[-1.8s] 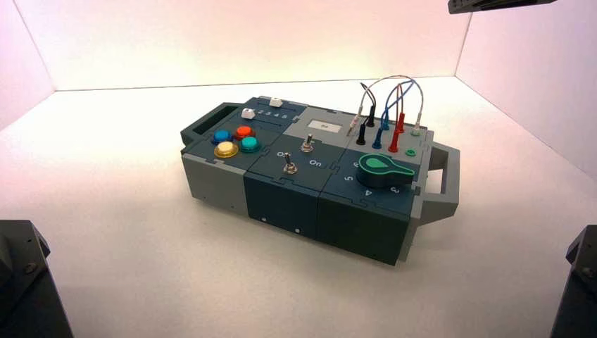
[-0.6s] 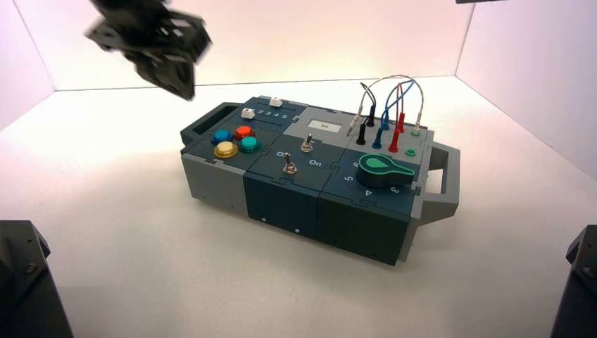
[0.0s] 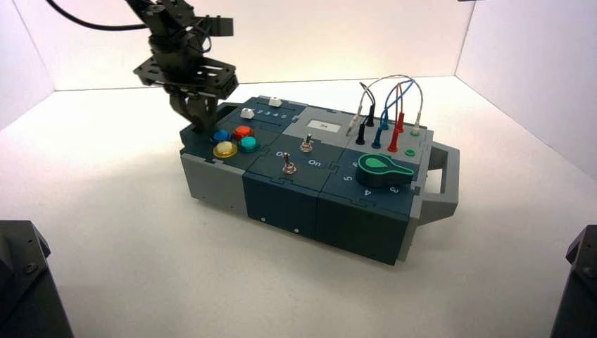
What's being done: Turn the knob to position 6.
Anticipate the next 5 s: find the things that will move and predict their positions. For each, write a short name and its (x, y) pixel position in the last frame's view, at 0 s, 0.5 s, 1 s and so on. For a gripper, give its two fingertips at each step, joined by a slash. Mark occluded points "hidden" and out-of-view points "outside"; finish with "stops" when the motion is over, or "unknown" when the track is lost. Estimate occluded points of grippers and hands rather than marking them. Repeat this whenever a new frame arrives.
grey and blue control box: (314, 176) (286, 176) (282, 177) stops
green and black rotary knob: (382, 171) (353, 167) (350, 168) stops
robot's left gripper: (202, 130)/(202, 130) (159, 132)/(159, 132) (146, 145)/(147, 145) (154, 82)/(154, 82) (147, 33)/(147, 33) (147, 27)/(147, 27) (148, 25)/(148, 25) (148, 24)/(149, 24) (149, 23)/(149, 23) (147, 14)/(147, 14) (140, 3)/(140, 3)
robot's right gripper: outside outside outside (467, 29)/(467, 30) (420, 98)/(420, 98) (398, 131)/(398, 131) (398, 158)/(398, 158) (383, 177)/(383, 177) (379, 180)/(380, 180) (371, 180)/(371, 180) (367, 180)/(368, 180)

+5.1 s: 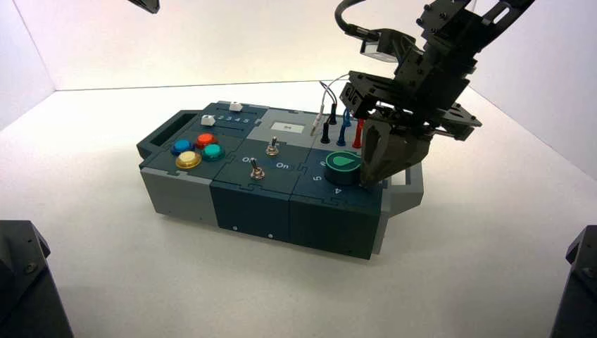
robot's left gripper: (140, 4)/(140, 4) outside outside stops
robot's right gripper: (368, 181)/(368, 181) (369, 179)/(369, 179) (373, 167)/(373, 167) (367, 159)/(367, 159) (364, 163)/(364, 163) (356, 151)/(356, 151) (352, 150)/(352, 150) (347, 147)/(347, 147) (343, 145)/(343, 145) (339, 147)/(340, 147) (335, 146)/(336, 146)

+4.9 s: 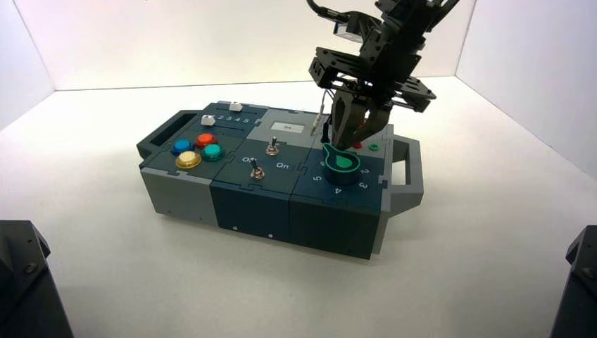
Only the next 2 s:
robot's right gripper: (337, 146)/(338, 146) (331, 147)/(332, 147) (331, 147)/(332, 147) (330, 134)/(330, 134) unknown

